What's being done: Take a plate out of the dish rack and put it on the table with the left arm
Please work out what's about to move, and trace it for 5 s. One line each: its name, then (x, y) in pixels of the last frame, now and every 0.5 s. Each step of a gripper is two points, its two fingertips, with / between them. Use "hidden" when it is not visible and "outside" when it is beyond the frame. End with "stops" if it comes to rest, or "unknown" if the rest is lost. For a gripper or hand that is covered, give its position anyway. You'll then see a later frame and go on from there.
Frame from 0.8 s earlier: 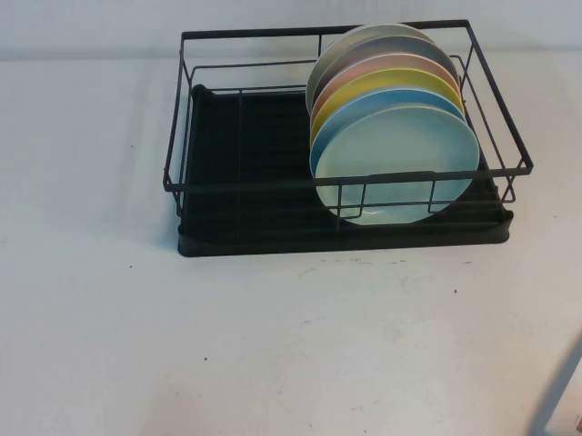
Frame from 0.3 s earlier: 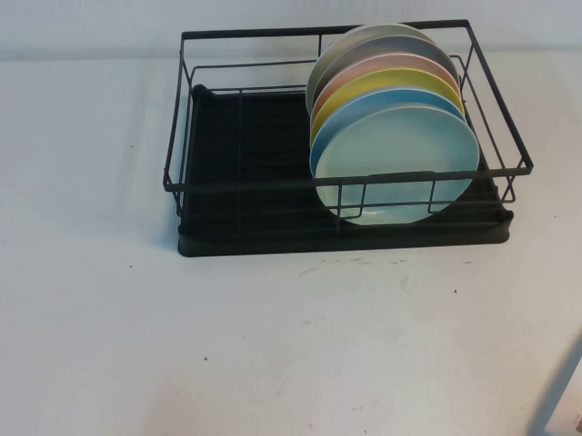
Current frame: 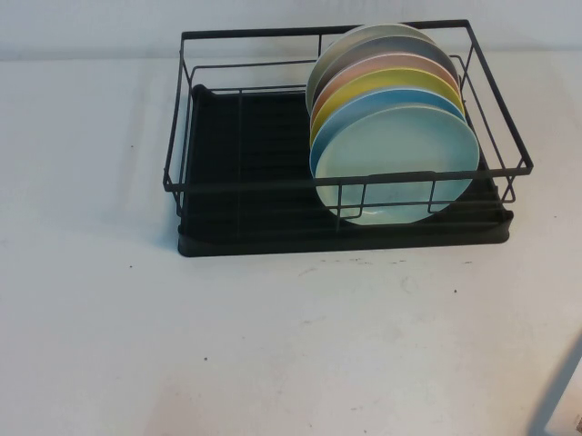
robot's left gripper: outside outside (19, 364)/(19, 364) (87, 257)/(87, 257) (174, 155)/(174, 155) (288, 112)/(294, 121) (361, 129)/(376, 156) (354, 108)/(372, 134) (350, 120)/(367, 145) (356, 119)/(371, 138) (360, 110)/(362, 113)

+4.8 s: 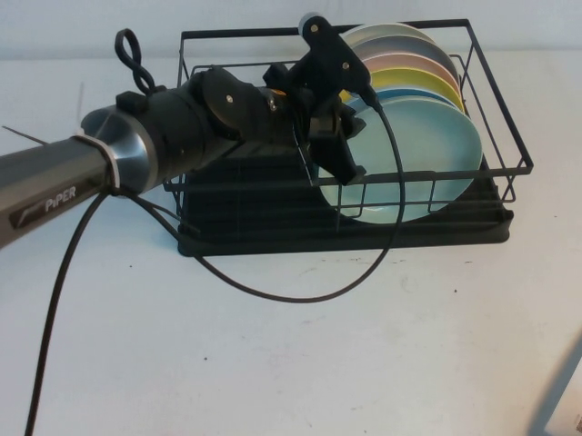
pale green plate: (400, 160) (390, 186) (380, 212) (350, 273) (312, 335) (306, 331) stops
robot's left gripper: (359, 122)/(362, 125) (363, 48)/(365, 52) (335, 106)/(339, 109) (274, 248)/(277, 248) (247, 315)/(249, 314) (229, 330)/(247, 328) (186, 269)/(202, 273) (128, 275)/(128, 275) (136, 361)/(137, 361) (68, 347)/(68, 347) (4, 386)/(4, 386)

